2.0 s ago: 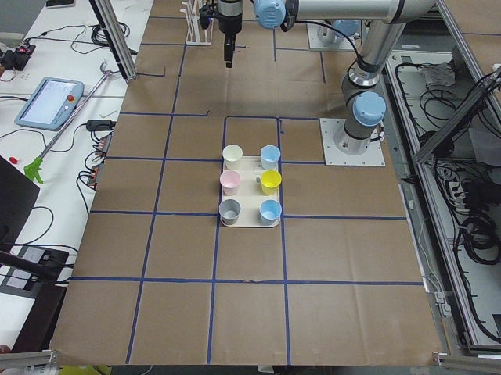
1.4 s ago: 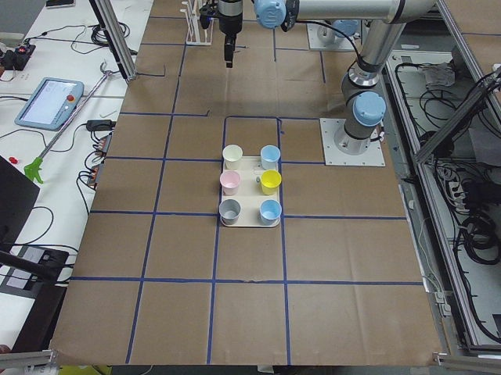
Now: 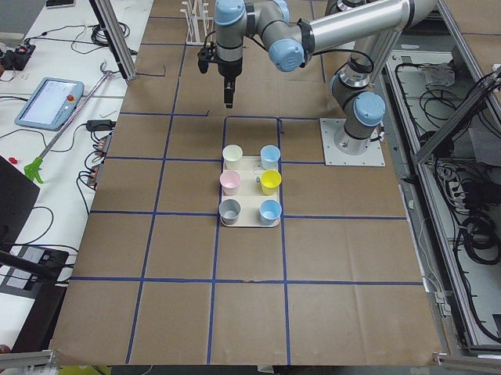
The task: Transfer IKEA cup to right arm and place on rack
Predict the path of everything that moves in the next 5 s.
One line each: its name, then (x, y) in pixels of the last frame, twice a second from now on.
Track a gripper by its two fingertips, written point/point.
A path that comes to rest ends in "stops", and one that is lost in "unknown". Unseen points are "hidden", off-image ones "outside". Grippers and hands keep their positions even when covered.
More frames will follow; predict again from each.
cream plastic cup: (233, 156) (233, 156) (233, 156) (233, 156) (233, 157) (233, 157) (230, 156) (225, 150) (215, 127) (206, 104) (189, 75)
robot's left gripper: (230, 105)/(232, 87) (231, 129)/(232, 111) (231, 144)/(232, 126) (233, 151)/(234, 133) (236, 157)/(236, 139) (235, 155)/(234, 143) (234, 150)/(234, 149) (226, 143)/(226, 142) (222, 118)/(222, 118) (210, 97)/(210, 97) (194, 67)/(194, 66)
robot's right gripper: outside outside outside outside outside outside outside/(230, 4) outside/(236, 14) (227, 5)/(237, 20) (223, 2)/(232, 18) (221, 3)/(227, 19)

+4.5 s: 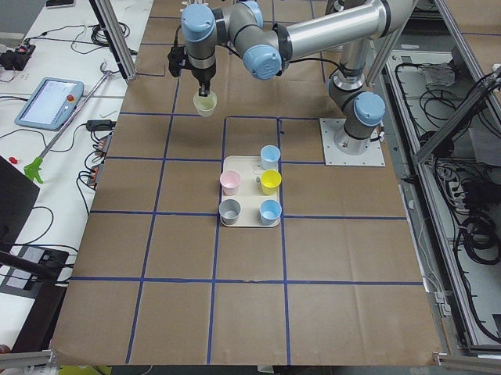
cream plastic cup: (205, 103) (188, 73) (186, 60) (188, 48) (196, 38) (200, 35) (203, 33) (206, 31) stops
robot's left gripper: (209, 96)/(209, 95) (194, 66)/(194, 66) (189, 54)/(189, 54) (199, 46)/(199, 45) (208, 34)/(208, 33) (216, 29)/(216, 28) stops
robot's right gripper: (223, 2)/(231, 18) (221, 3)/(227, 19) (226, 6)/(233, 22) (226, 7)/(233, 22) (226, 10)/(234, 25) (226, 12)/(234, 27) (224, 9)/(234, 25) (219, 7)/(229, 24) (216, 12)/(225, 28) (211, 15)/(220, 32) (205, 18)/(215, 34)

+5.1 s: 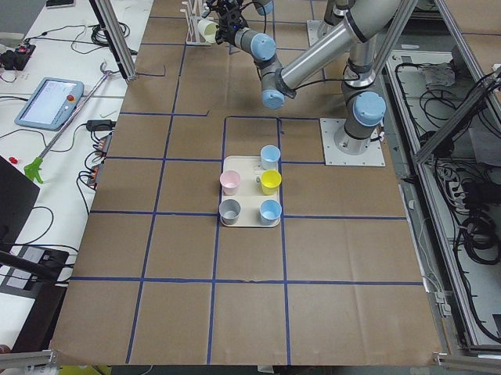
cream plastic cup: (207, 30) (207, 30) (207, 30) (208, 31) (208, 31) (208, 31) (208, 31) (203, 23) (197, 16) (192, 8) hidden
robot's left gripper: (218, 28)/(219, 27) (218, 27)/(219, 27) (218, 27)/(219, 27) (218, 27)/(219, 27) (218, 27)/(218, 26) (215, 29)/(216, 28) (212, 32)/(218, 27) (208, 37)/(223, 23) (210, 42)/(224, 27) (199, 50)/(211, 34) (186, 65)/(192, 48)
robot's right gripper: (204, 20)/(214, 36) (203, 25)/(214, 40) (201, 22)/(212, 38) (201, 23)/(212, 38) (201, 26)/(209, 38) (201, 26)/(210, 38) (201, 25)/(209, 37) (201, 25)/(209, 36) (196, 16)/(203, 29) (187, 1)/(192, 12) outside

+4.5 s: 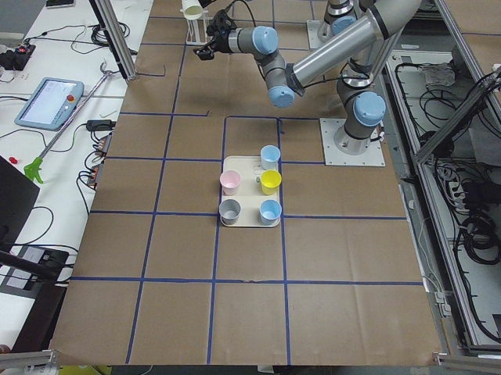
cream plastic cup: (192, 8) hidden hidden hidden (176, 2) (179, 8) (182, 13) (184, 17) stops
robot's left gripper: (197, 51)/(209, 34) (187, 66)/(192, 49) (217, 69)/(219, 53) (238, 67)/(238, 51) (242, 77)/(243, 61) (261, 107)/(261, 88) (271, 125)/(269, 106) (269, 140)/(267, 122) (269, 151)/(267, 134) (272, 154)/(270, 138) (273, 150)/(273, 146)
robot's right gripper: (187, 0)/(192, 12) outside outside outside (173, 1)/outside (179, 6)/outside (181, 8)/outside (179, 1)/outside outside outside outside

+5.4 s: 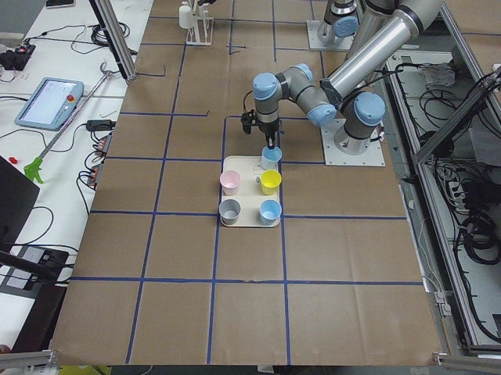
light blue plastic cup: (271, 158) (252, 140) (234, 123) (215, 106) (197, 85) (178, 64) (179, 52) (191, 44) (197, 37) (199, 33) (198, 33)
robot's left gripper: (271, 149)/(271, 148) (266, 145)/(266, 145) (244, 121)/(244, 121) (218, 95)/(218, 95) (194, 63)/(194, 62) (186, 51)/(187, 51) (183, 52)/(183, 51) (202, 45)/(202, 45) (210, 36)/(211, 35) stops
robot's right gripper: outside/(202, 7) outside/(209, 8) outside/(211, 8) outside/(211, 8) outside/(211, 8) outside/(211, 9) outside/(211, 8) outside/(211, 8) outside/(211, 9) outside/(213, 12) (206, 2)/(215, 19)

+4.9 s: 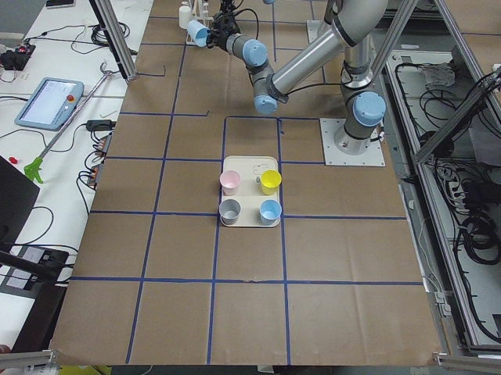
robot's left gripper: (209, 33)/(210, 32) (209, 32)/(210, 32) (209, 32)/(210, 32) (209, 32)/(210, 32) (209, 32)/(210, 32) (209, 32)/(210, 32) (209, 32)/(210, 31) (209, 32)/(210, 31) (204, 36)/(213, 29) (201, 40)/(217, 28) (202, 52)/(219, 39)
robot's right gripper: (206, 1)/(215, 18) (203, 12)/(212, 28) (198, 15)/(208, 31) (193, 20)/(202, 35) (191, 23)/(201, 39) (191, 23)/(200, 38) (190, 24)/(199, 38) (191, 27)/(198, 38) (191, 27)/(198, 38) (191, 27)/(197, 38) (188, 23)/(194, 34)

